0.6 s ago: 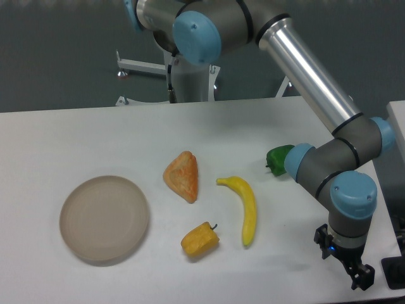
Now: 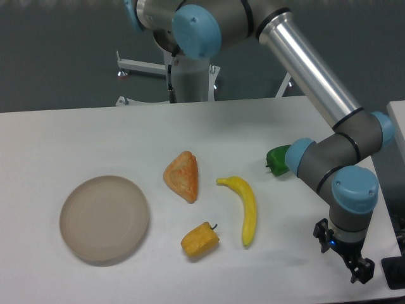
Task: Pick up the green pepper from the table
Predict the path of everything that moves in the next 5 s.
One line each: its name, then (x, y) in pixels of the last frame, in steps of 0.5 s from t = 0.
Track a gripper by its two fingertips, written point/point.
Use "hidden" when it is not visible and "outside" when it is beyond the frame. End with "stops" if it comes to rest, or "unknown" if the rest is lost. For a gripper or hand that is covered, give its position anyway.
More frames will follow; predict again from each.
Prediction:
gripper: (354, 280)/(326, 252) (349, 253)/(321, 226) (338, 202)/(311, 179) (336, 176)/(313, 151) (336, 159)/(315, 135) (325, 153)/(304, 129) (319, 153)/(299, 129) (318, 154)/(298, 130) (317, 154)/(297, 130) (311, 157)/(290, 133) (301, 161)/(281, 138)

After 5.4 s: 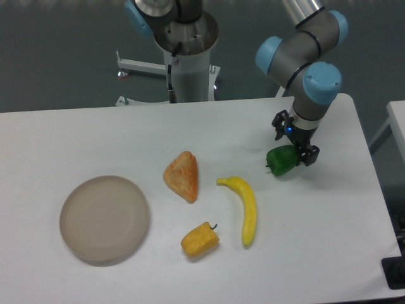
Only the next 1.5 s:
green pepper: (283, 160) (283, 160) (290, 161) (298, 166)
gripper: (298, 162)/(279, 139) (296, 163)/(282, 145) (301, 160)/(293, 151) (310, 166)/(302, 156)

